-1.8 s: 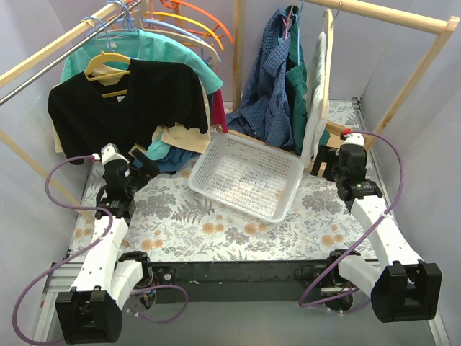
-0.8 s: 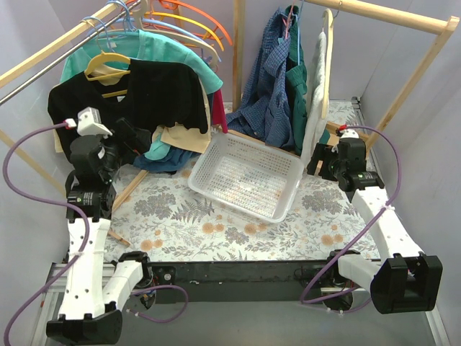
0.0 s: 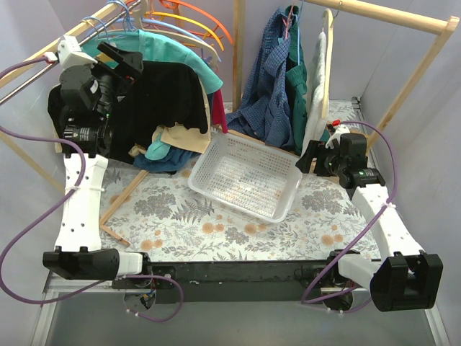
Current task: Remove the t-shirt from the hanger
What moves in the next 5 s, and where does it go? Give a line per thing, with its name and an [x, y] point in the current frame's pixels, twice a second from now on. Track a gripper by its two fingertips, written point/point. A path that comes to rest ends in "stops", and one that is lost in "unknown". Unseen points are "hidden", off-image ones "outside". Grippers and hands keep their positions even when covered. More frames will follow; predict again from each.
black t-shirt: [126, 105] [127, 104] [127, 105] [126, 121] [123, 129] [124, 128] [131, 124] [129, 123] [127, 120] stops
yellow hanger: [113, 75] [114, 74] [114, 74] [105, 83] [100, 87] [101, 87] [105, 85] [105, 85] [105, 85] [105, 85] [101, 86]
robot's left gripper: [124, 69]/[140, 53] [136, 66]/[149, 55] [142, 63]/[143, 62] [134, 82]/[134, 82] [111, 104]/[111, 104] [90, 123]/[107, 109] [95, 109]/[117, 93] [104, 113]/[125, 96] [104, 157]/[124, 141] [107, 174]/[127, 158] [106, 176]/[127, 159]
robot's right gripper: [297, 163]/[316, 165] [297, 163]/[316, 165] [298, 163]/[316, 165] [297, 159]/[314, 161] [280, 156]/[297, 154] [270, 162]/[288, 159] [256, 159]/[275, 150] [210, 143]/[227, 119] [177, 129]/[188, 103] [152, 105]/[163, 82] [148, 106]/[148, 106]

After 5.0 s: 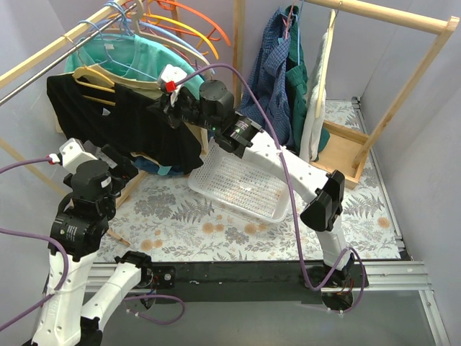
black t-shirt: [124, 120] [125, 114] [130, 113] [160, 135] [184, 165] [160, 131] [156, 156] [185, 195] [188, 202] [186, 209] [185, 213]
yellow hanger: [100, 86] [104, 77] [110, 72] [138, 99] [159, 135] [134, 87] [144, 107] [166, 151] [166, 162] [165, 180] [166, 190]
robot's left gripper: [105, 176]/[126, 159] [105, 176]/[126, 160] [101, 175]/[123, 158] [106, 156]/[131, 147] [139, 153]/[162, 157] [132, 156]/[156, 167] [123, 163]/[147, 179] [131, 163]/[155, 179] [145, 145]/[165, 147] [150, 141]/[173, 152] [168, 153]/[182, 168]
robot's right gripper: [148, 106]/[148, 105] [150, 98]/[150, 98] [161, 100]/[162, 99] [197, 125]/[197, 124] [217, 168]/[218, 168] [214, 135]/[215, 134] [210, 108]/[211, 107] [217, 172]/[218, 172] [223, 175]/[224, 174] [221, 183]/[222, 182] [225, 197]/[225, 196]

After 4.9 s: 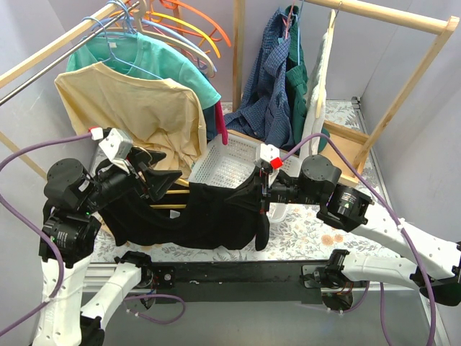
black t-shirt: [184, 213] [187, 212] [191, 213] [194, 213] [196, 214] [194, 220] [193, 221] [191, 217] [189, 213] [201, 210] [204, 206]
yellow hanger: [166, 191] [170, 188] [176, 190] [179, 196] [183, 202] [183, 206] [180, 204] [178, 194] [177, 195] [182, 197] [187, 199]
robot's left gripper: [168, 156]/[181, 171] [168, 163]/[180, 177] [173, 171]/[184, 188] [178, 181]/[180, 184] [182, 187]/[182, 187] [184, 186]/[184, 186] [183, 182]/[183, 182] [179, 171]/[179, 171] [176, 175]/[176, 175] [175, 177]/[175, 177] [179, 186]/[179, 186]
robot's right gripper: [225, 197]/[225, 196] [228, 194]/[228, 193] [233, 191]/[233, 190] [238, 185]/[238, 184] [238, 175]/[251, 146] [253, 177]/[271, 155] [261, 185]/[280, 165] [254, 198]/[269, 175] [260, 185]/[260, 185] [288, 174]/[288, 174] [289, 165]/[290, 164]

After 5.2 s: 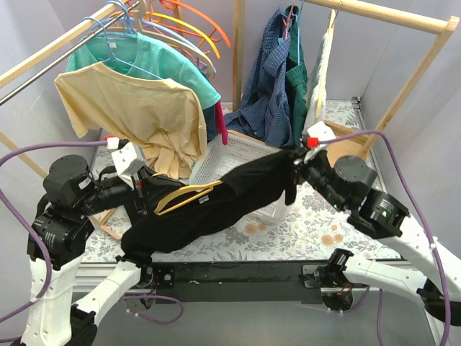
black t-shirt: [203, 204] [205, 200] [198, 209] [198, 212] [200, 215] [201, 216] [202, 216] [200, 215] [201, 212] [202, 209] [205, 205]
yellow hanger: [189, 200] [193, 193] [196, 190] [197, 196] [196, 203] [196, 200] [196, 197] [197, 196] [195, 191] [196, 186] [197, 186]
robot's left gripper: [181, 185]/[181, 185] [185, 178]/[185, 178] [191, 173]/[191, 173] [194, 178]/[194, 178] [194, 185]/[194, 185] [188, 184]/[192, 198] [192, 181]/[196, 193] [198, 190]/[198, 190] [195, 184]/[195, 184] [194, 177]/[195, 177] [194, 176]/[195, 177]
robot's right gripper: [283, 151]/[283, 151] [283, 143]/[284, 143] [264, 160]/[283, 138] [219, 193]/[222, 166] [203, 199]/[203, 191] [202, 194]/[202, 194] [204, 196]/[204, 196] [204, 193]/[204, 193] [236, 182]/[248, 155] [260, 177]/[273, 159] [271, 162]/[271, 162]

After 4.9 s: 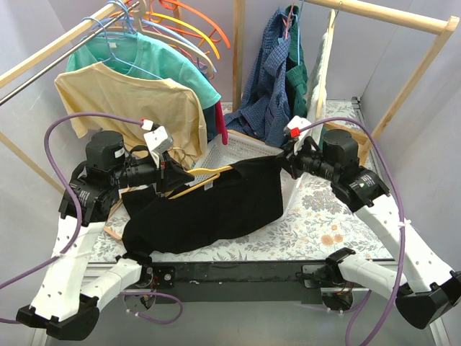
black t-shirt: [204, 206] [209, 201] [204, 203] [196, 203] [190, 203] [187, 209] [186, 216] stops
yellow hanger: [197, 186] [198, 186] [203, 175] [206, 155] [206, 146] [206, 155] [204, 173] [204, 183] [204, 189] stops
robot's left gripper: [195, 177]/[195, 178] [194, 179]/[194, 180] [189, 171]/[190, 171] [192, 147]/[192, 147] [199, 135]/[199, 136] [200, 144]/[200, 145] [200, 165]/[200, 166] [198, 176]/[199, 176] [199, 180]/[199, 181] [196, 183]/[196, 184] [196, 183]/[196, 184]
robot's right gripper: [275, 157]/[275, 157] [289, 144]/[289, 144] [292, 156]/[292, 156] [276, 148]/[276, 148] [210, 197]/[210, 197] [210, 187]/[219, 167] [213, 183]/[215, 166] [213, 190]/[214, 175] [224, 173]/[226, 161] [243, 169]/[246, 158] [253, 181]/[254, 164]

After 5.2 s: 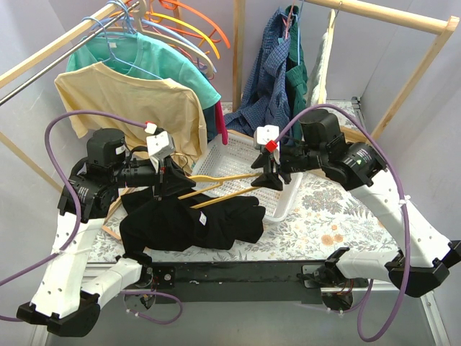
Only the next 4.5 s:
black t-shirt: [187, 220] [187, 220] [187, 219] [189, 214] [187, 211] [187, 215] stops
yellow hanger: [202, 190] [202, 190] [205, 187] [216, 174] [227, 162] [229, 132] [183, 116] [137, 100] [107, 92] [90, 88]
robot's left gripper: [196, 183]/[197, 184] [197, 184]/[197, 184] [191, 169]/[199, 188] [173, 165]/[191, 176] [159, 166]/[165, 166] [147, 173]/[169, 169] [158, 175]/[180, 177] [160, 173]/[182, 175] [155, 171]/[178, 172] [148, 166]/[172, 166]
robot's right gripper: [251, 185]/[252, 168] [245, 186]/[245, 177] [250, 181]/[250, 181] [264, 174]/[264, 174] [275, 164]/[275, 164] [284, 144]/[284, 144] [227, 121]/[227, 121] [180, 103]/[180, 103] [152, 111]/[152, 110] [142, 103]/[142, 103]

